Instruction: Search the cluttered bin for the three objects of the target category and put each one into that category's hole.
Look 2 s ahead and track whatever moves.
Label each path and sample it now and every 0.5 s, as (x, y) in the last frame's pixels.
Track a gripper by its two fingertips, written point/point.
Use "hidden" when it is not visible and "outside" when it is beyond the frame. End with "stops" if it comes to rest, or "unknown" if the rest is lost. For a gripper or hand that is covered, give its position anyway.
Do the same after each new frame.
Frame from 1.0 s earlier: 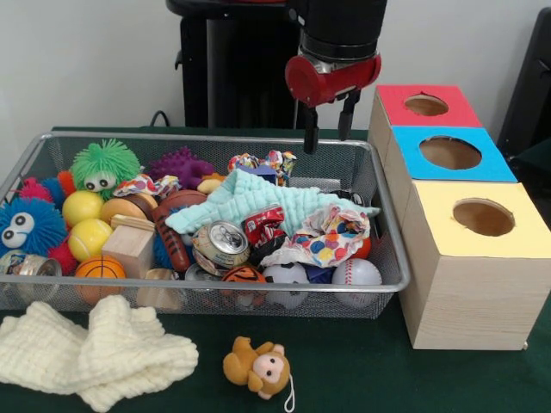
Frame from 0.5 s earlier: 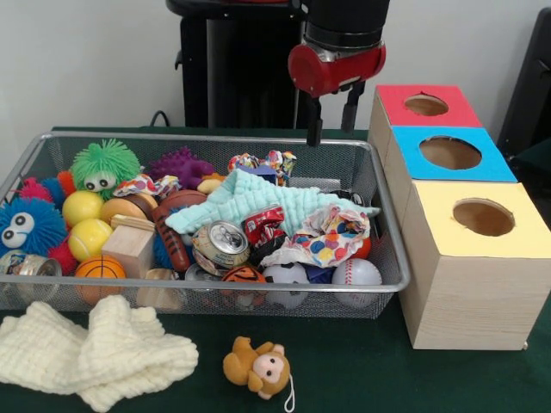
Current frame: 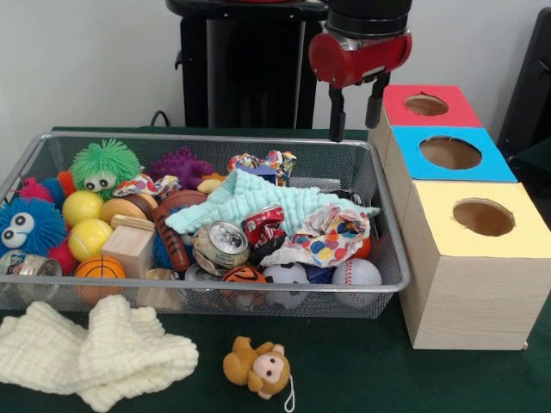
gripper: (364, 129)/(339, 140) (385, 87)/(353, 96) (463, 54)/(424, 62) (494, 92)/(453, 102) (481, 174)/(438, 187)

